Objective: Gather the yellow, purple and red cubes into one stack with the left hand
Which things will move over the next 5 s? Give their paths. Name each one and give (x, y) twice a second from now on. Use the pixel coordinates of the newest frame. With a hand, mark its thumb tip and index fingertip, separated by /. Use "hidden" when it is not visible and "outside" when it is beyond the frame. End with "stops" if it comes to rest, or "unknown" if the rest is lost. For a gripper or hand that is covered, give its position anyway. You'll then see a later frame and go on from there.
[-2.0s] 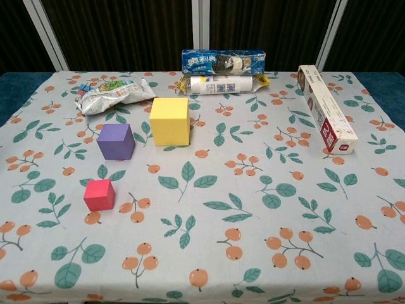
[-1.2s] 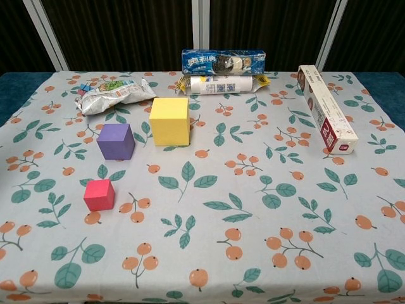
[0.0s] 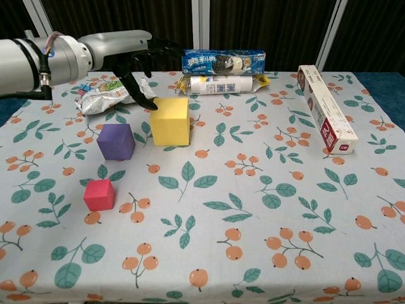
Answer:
yellow cube: (170, 122) (170, 122) (166, 121) (156, 119) (145, 120) stops
purple cube: (116, 142) (116, 142) (116, 142) (115, 142) (113, 143) (113, 143) (113, 143) (113, 143) (111, 140) (112, 134) (136, 141)
five-fingered robot hand: (156, 108)/(184, 54) (174, 127)/(202, 78) (175, 127)/(196, 88) (165, 125)/(185, 90) (152, 127)/(177, 90) (139, 119)/(167, 69) (87, 150)/(112, 111) (100, 155)/(115, 123) (105, 148)/(112, 121) (105, 145)/(114, 115) (129, 152)/(139, 122)

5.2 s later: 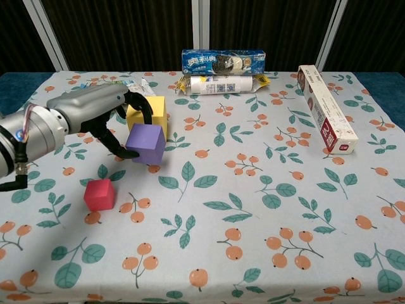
purple cube: (146, 144) (139, 149) (147, 154) (147, 154) (147, 154) (147, 153) (146, 150) (143, 145) (141, 142) stops
five-fingered robot hand: (139, 155)/(149, 125) (135, 156)/(151, 124) (119, 130)/(147, 97) (120, 139)/(163, 114) (137, 159)/(186, 135) (155, 162)/(201, 137) (157, 160)/(200, 136) (154, 155)/(194, 132) (153, 151)/(189, 130) (126, 151)/(167, 126) (88, 162)/(138, 133)

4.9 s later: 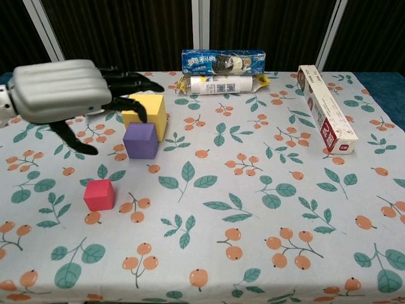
red cube: (99, 195) (99, 195) (99, 195) (100, 193) (108, 182) (133, 162) (140, 159) stops
five-fingered robot hand: (97, 153)/(145, 122) (74, 193)/(126, 170) (76, 203)/(120, 184) (81, 201)/(114, 187) (95, 185)/(118, 176) (122, 164)/(143, 157) (129, 160)/(149, 154) (130, 161)/(150, 155) (128, 163)/(150, 154) (128, 159)/(162, 140) (136, 161)/(177, 137)

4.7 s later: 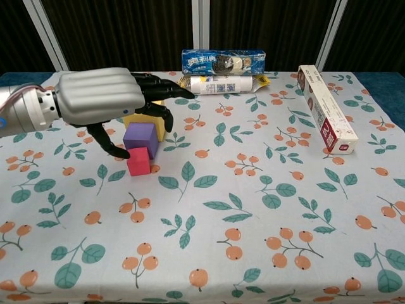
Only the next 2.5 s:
five-fingered robot hand: (129, 156)/(169, 131) (140, 163)/(182, 139) (142, 168)/(183, 145) (139, 167)/(179, 146) (134, 167)/(176, 145) (120, 136)/(156, 91)

